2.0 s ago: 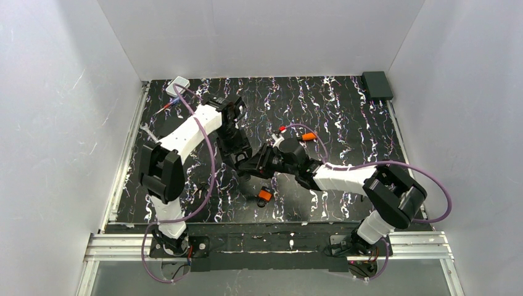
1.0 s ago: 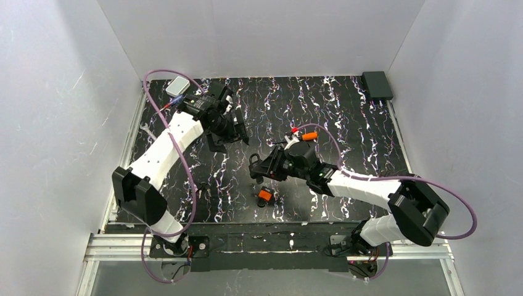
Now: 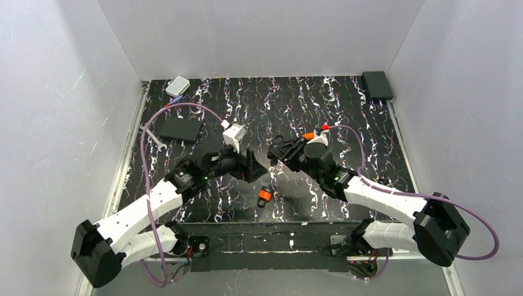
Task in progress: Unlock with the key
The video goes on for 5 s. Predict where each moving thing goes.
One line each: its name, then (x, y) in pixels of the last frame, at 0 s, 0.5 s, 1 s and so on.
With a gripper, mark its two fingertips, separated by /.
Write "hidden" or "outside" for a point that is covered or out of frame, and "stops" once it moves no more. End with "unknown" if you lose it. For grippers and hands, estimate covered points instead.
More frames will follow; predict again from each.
robot's left gripper: (254, 161)/(266, 170) (264, 164)/(274, 171) (272, 160)/(281, 164) (277, 160)/(280, 161) (278, 160)/(281, 161) (277, 161)/(281, 162) (277, 160)/(280, 162) (275, 157)/(279, 160) (273, 154)/(277, 158) (271, 155)/(275, 159) (261, 149)/(277, 164)

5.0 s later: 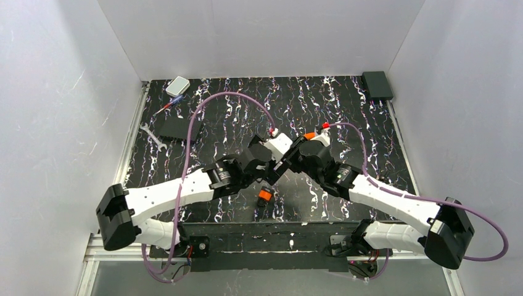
black padlock: (284, 147) (282, 145) (279, 143) (278, 141) (277, 141) (277, 140) (277, 138) (277, 137) (277, 141) (282, 147) (270, 153)
black-headed key: hidden hidden (274, 156) (273, 153) (272, 153) (272, 153) hidden hidden hidden (285, 167) (276, 172)
robot's left gripper: (265, 150)/(280, 166) (254, 155)/(265, 162) (269, 158)/(275, 161) (268, 156)/(274, 158) (271, 155)/(275, 156) (273, 154)/(274, 155) (272, 152)/(274, 153) (268, 147)/(271, 149) (268, 148)/(271, 152) (238, 140)/(257, 156) (249, 150)/(259, 158)
robot's right gripper: (274, 150)/(279, 155) (277, 147)/(281, 152) (275, 144)/(279, 149) (274, 142)/(277, 146) (272, 141)/(276, 146) (273, 142)/(276, 147) (273, 141)/(277, 146) (270, 138)/(275, 143) (270, 140)/(276, 146) (277, 147)/(283, 150) (274, 156)/(278, 154)

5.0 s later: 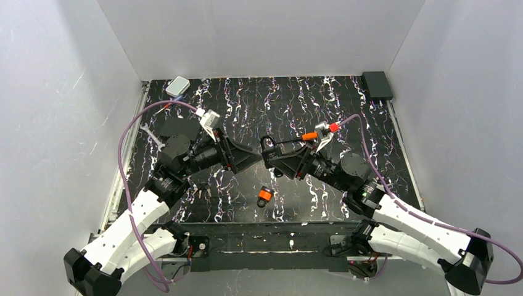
black padlock: (270, 152) (262, 158) (258, 159) (258, 158) (258, 156) (255, 154) (254, 151) (252, 150) (250, 147) stops
black-headed key: (277, 172) (270, 175) (266, 177) (266, 175) (265, 173) (263, 169) (261, 165) (260, 164) (257, 161) stops
robot's left gripper: (252, 147)/(260, 157) (256, 150)/(259, 157) (258, 153)/(259, 157) (259, 153)/(259, 155) (258, 151)/(259, 153) (254, 148)/(255, 149) (253, 144)/(254, 145) (252, 144)/(253, 145) (249, 143)/(250, 144) (246, 140)/(248, 141) (246, 140)/(248, 141)
robot's right gripper: (271, 159)/(274, 156) (263, 164)/(265, 161) (260, 166)/(260, 162) (258, 165)/(258, 161) (258, 168)/(261, 159) (261, 172)/(266, 161) (260, 174)/(262, 169) (260, 167)/(261, 166) (257, 164)/(257, 163) (255, 159)/(256, 158) (255, 159)/(257, 158)

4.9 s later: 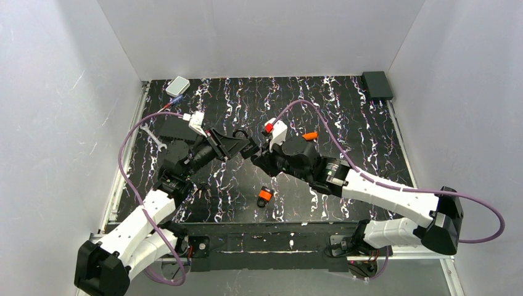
black padlock: (247, 145) (248, 152) (249, 151) (249, 149) (249, 148) (249, 146) (249, 144) (248, 140) (245, 132) (243, 127) (246, 130)
black-headed key: (255, 158) (258, 162) (260, 163) (260, 160) (260, 160) (259, 159) (258, 158) (256, 155) (254, 150) (253, 146) (257, 150)
robot's left gripper: (246, 140)/(248, 141) (247, 147)/(249, 148) (247, 147)/(249, 148) (249, 146)/(250, 146) (249, 144)/(251, 145) (247, 140)/(251, 143) (255, 144)/(256, 145) (254, 138)/(255, 139) (251, 131)/(251, 134) (252, 127)/(251, 131) (255, 134)/(254, 138)
robot's right gripper: (256, 160)/(257, 159) (254, 156)/(266, 145) (261, 164)/(268, 152) (258, 165)/(261, 157) (258, 161)/(258, 161) (257, 158)/(257, 158) (256, 156)/(256, 156) (251, 152)/(251, 152) (249, 144)/(249, 144) (250, 139)/(250, 139) (256, 145)/(252, 137)

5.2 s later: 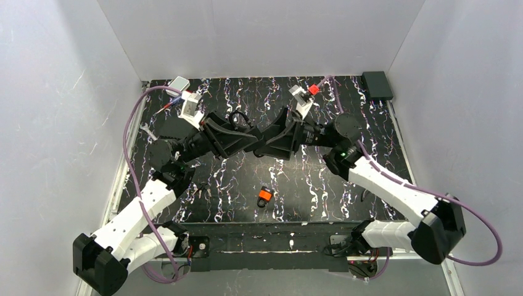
black padlock: (247, 132) (257, 142) (256, 142) (255, 139) (254, 150) (254, 153) (253, 153) (256, 161) (259, 169) (261, 162) (264, 156)
black-headed key: (258, 151) (262, 163) (262, 162) (261, 159) hidden hidden hidden hidden hidden hidden hidden
robot's left gripper: (256, 136)/(256, 140) (264, 146)/(264, 149) (264, 146)/(264, 149) (262, 142)/(263, 145) (258, 139)/(262, 149) (259, 139)/(262, 141) (257, 142)/(261, 139) (246, 156)/(252, 151) (234, 154)/(246, 146) (232, 148)/(247, 155) (250, 149)/(264, 172)
robot's right gripper: (257, 148)/(254, 138) (263, 155)/(263, 141) (260, 157)/(261, 146) (255, 153)/(256, 147) (258, 157)/(260, 152) (259, 158)/(261, 153) (258, 161)/(261, 156) (257, 165)/(260, 160) (257, 162)/(262, 157) (262, 145)/(269, 143) (264, 140)/(271, 139)

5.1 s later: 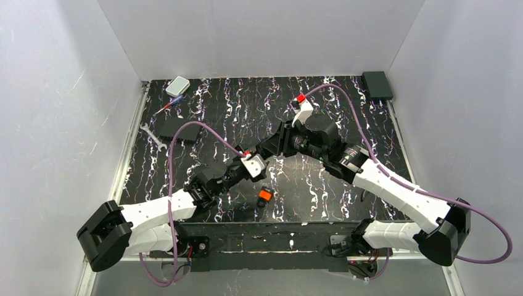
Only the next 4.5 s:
black padlock: (265, 154) (265, 158) (265, 162) (265, 164) (271, 157) (274, 151) (273, 148) (275, 153) (277, 158) (268, 151)
robot's left gripper: (258, 143)/(268, 159) (266, 155)/(270, 165) (273, 169)/(275, 183) (269, 156)/(275, 183) (259, 150)/(269, 171) (273, 162)/(274, 163) (274, 162)/(274, 163) (259, 150)/(268, 171) (218, 141)/(241, 152) (207, 155)/(230, 164)
robot's right gripper: (263, 143)/(270, 142) (262, 145)/(268, 143) (260, 155)/(263, 149) (259, 155)/(263, 150) (270, 141)/(277, 140) (270, 137)/(276, 137) (267, 136)/(273, 134) (274, 140)/(280, 138) (277, 144)/(282, 146) (265, 133)/(268, 137)

